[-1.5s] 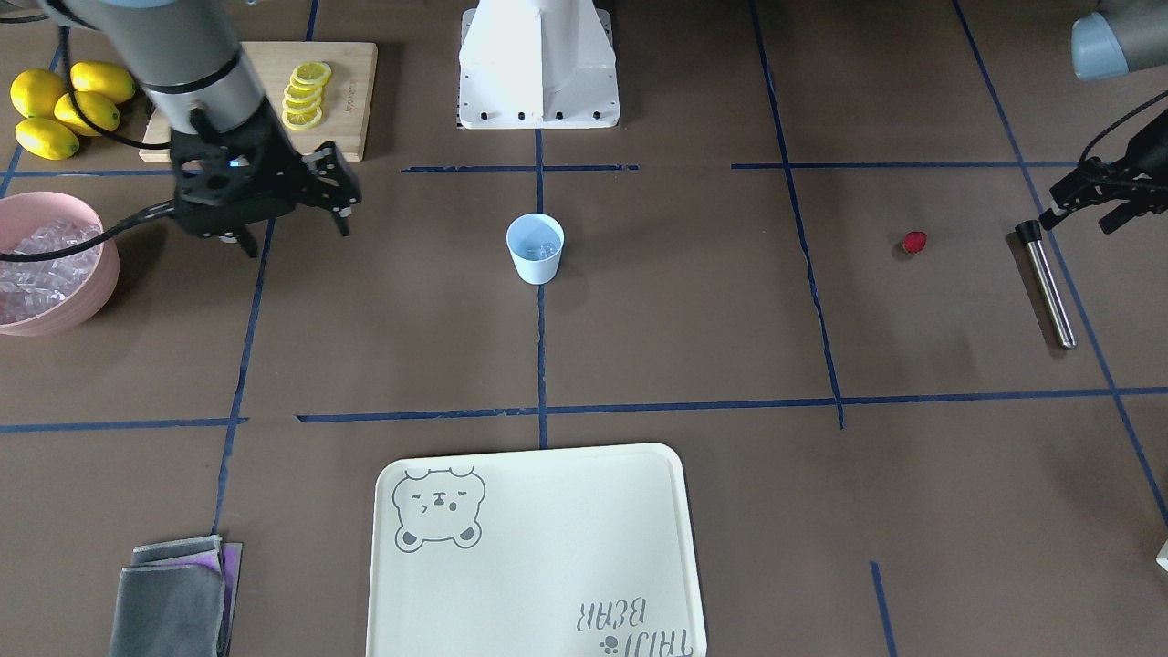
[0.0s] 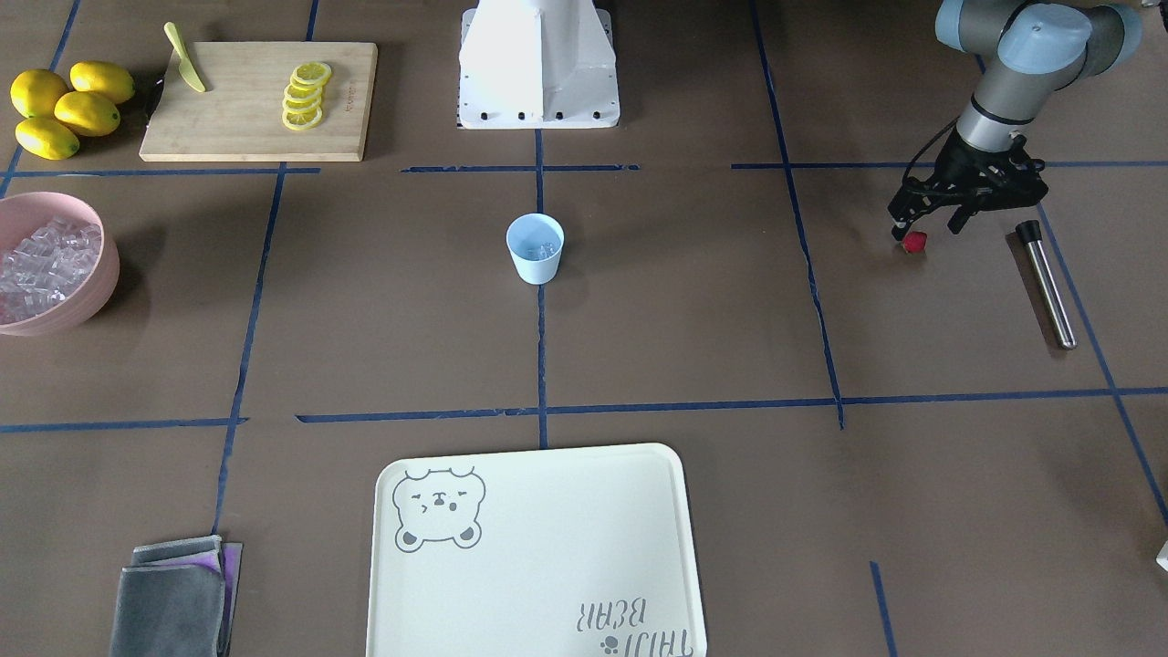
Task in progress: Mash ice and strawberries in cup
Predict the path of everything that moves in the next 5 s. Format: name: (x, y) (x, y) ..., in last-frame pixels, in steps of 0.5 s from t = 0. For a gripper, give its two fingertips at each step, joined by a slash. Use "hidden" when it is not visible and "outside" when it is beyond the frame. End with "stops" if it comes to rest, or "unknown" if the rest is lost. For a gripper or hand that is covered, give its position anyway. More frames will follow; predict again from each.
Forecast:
red strawberry: (914, 241) (914, 241) (914, 241) (915, 240) (910, 233) (802, 224) (694, 214) (618, 218) (570, 233) (534, 245) (532, 249)
robot's left gripper: (950, 231)/(898, 237) (942, 241)/(893, 247) (938, 245)/(893, 250) (925, 249)/(902, 251) (919, 236)/(903, 237) (881, 205)/(863, 206) (740, 208)/(720, 211) (588, 221)/(568, 225) (547, 248)/(527, 252) (544, 244)/(524, 248) (542, 237)/(523, 241)

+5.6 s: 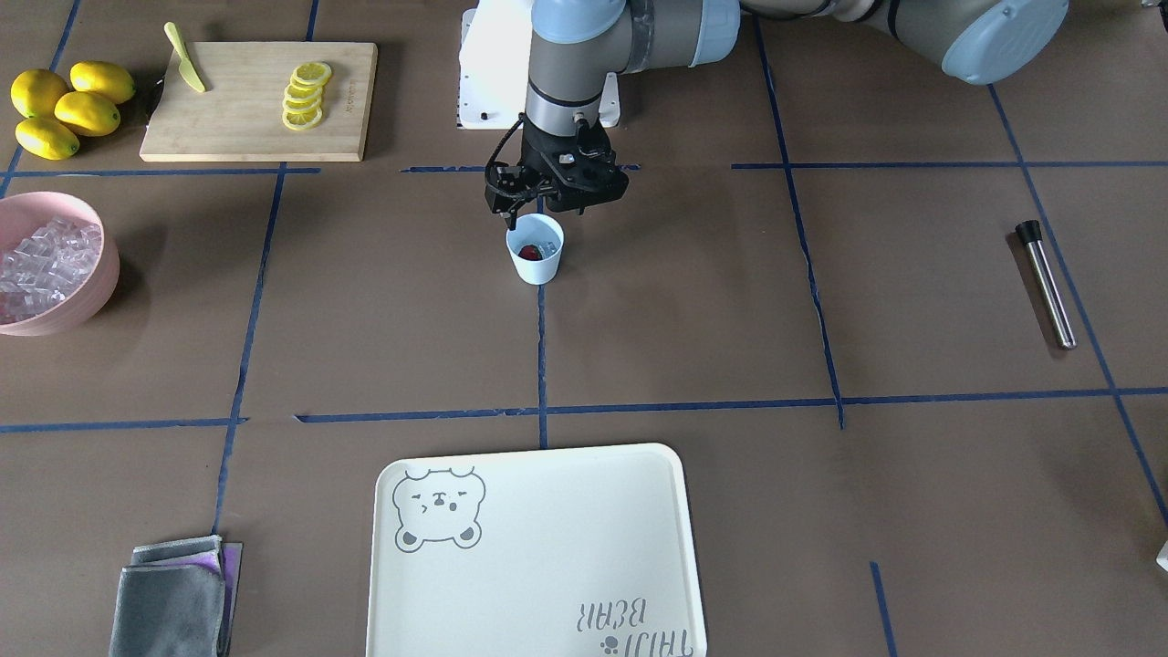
robot's left gripper: (574, 211)/(512, 224) (660, 181)/(594, 189) (793, 198)/(724, 202) (944, 212)/(871, 214) (1011, 254)/(941, 254) (1095, 289)/(1030, 285) (1112, 307)/(1051, 305) (1112, 315)/(1054, 316) (1107, 318)/(1051, 320) (1095, 319)/(1039, 319) (1092, 319)/(1036, 318)

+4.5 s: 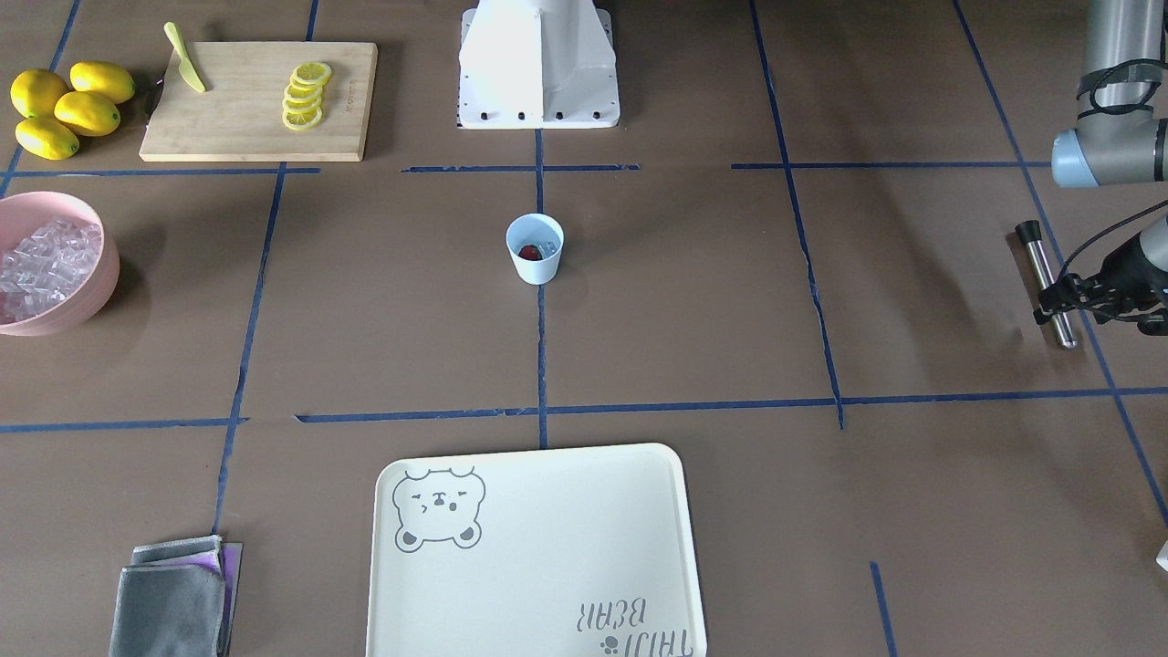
steel muddler with black tip: (1046, 285) (1046, 285) (1046, 285) (1046, 285) (1047, 286) (1038, 288) (1006, 288) (939, 279) (828, 262) (716, 244) (652, 222)
robot's left gripper: (1095, 319)/(1039, 319) (1091, 319)/(1036, 318) (1087, 321)/(1038, 320) (1077, 323)/(1044, 323) (1070, 324)/(1052, 324) (1060, 332)/(1042, 329) (1028, 333)/(1006, 326) (967, 315)/(942, 299) (859, 268)/(834, 247) (725, 239)/(705, 216) (661, 263)/(644, 241)

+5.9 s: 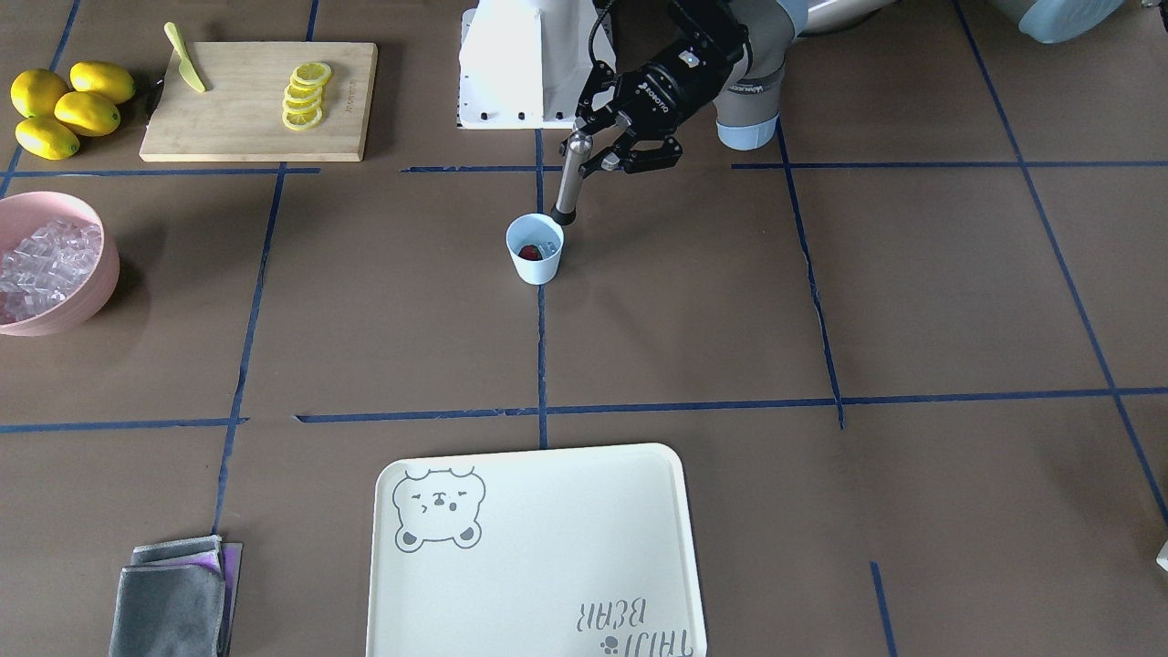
steel muddler with black tip: (571, 179) (553, 177) (535, 180) (527, 185) (530, 191) (534, 198) (538, 211) stops
robot's left gripper: (578, 171)/(561, 153) (561, 169)/(544, 151) (541, 171)/(525, 153) (529, 181)/(513, 163) (532, 185)/(515, 168) (535, 192)/(519, 175) (541, 210)/(524, 194) (540, 212)/(523, 195) (539, 221)/(523, 205) (537, 225)/(520, 209) (537, 213)/(519, 196)

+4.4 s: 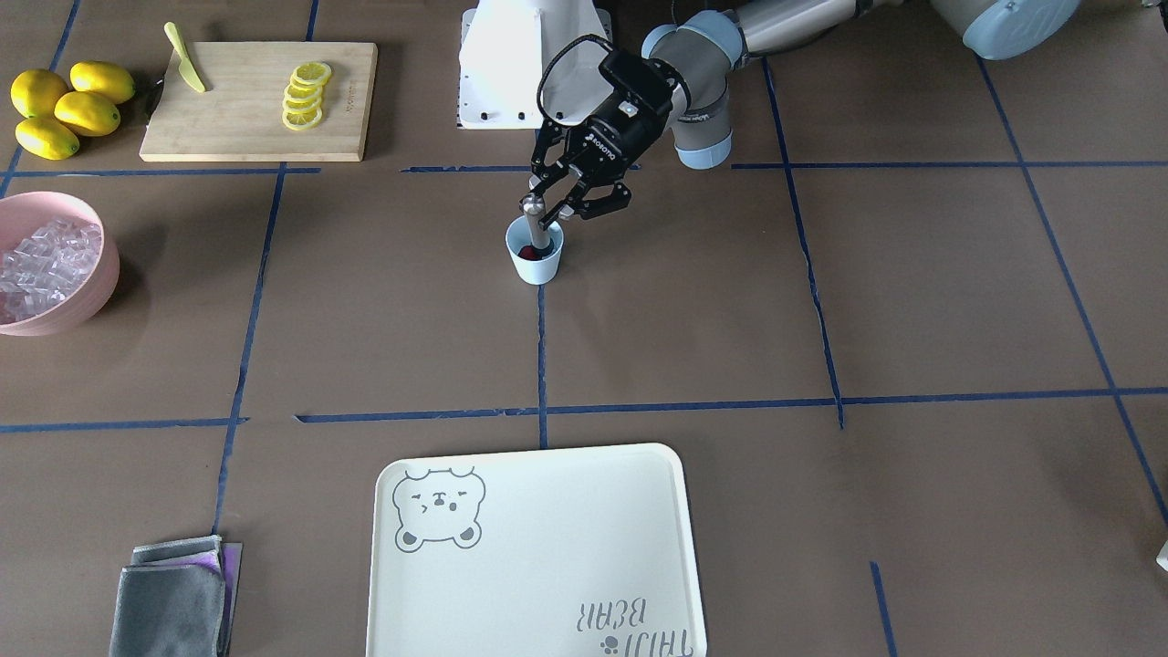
steel muddler with black tip: (538, 230) (533, 222) (560, 214) (607, 217) (722, 269) (837, 285) (933, 269) (993, 264) (1022, 265) (1037, 267) (1051, 270)
robot's left gripper: (537, 225)/(520, 209) (535, 218)/(518, 201) (541, 194)/(522, 175) (620, 235)/(599, 214) (754, 327)/(734, 312) (881, 335)/(865, 330) (964, 315)/(950, 315) (1021, 306)/(1006, 305) (1050, 306)/(1034, 305) (1071, 311)/(1054, 311) (1075, 309)/(1057, 309)

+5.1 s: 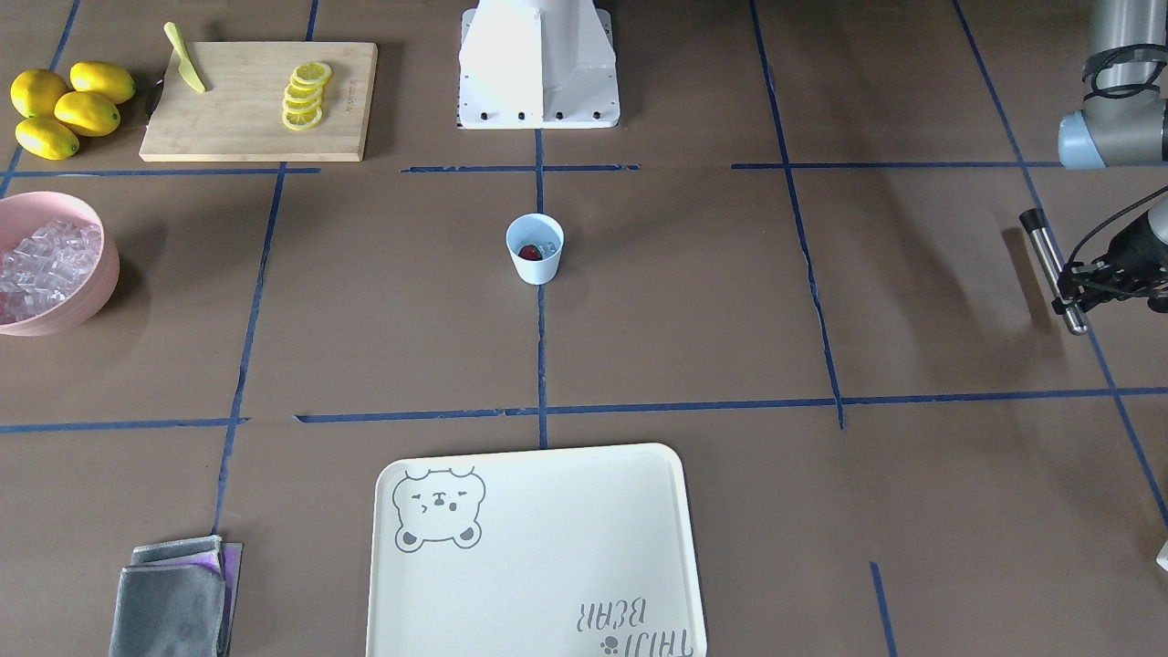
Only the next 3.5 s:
robot's left gripper: (1076, 309)/(1056, 309) (1092, 308)/(1047, 307) (1127, 303)/(1069, 300) outside outside stops

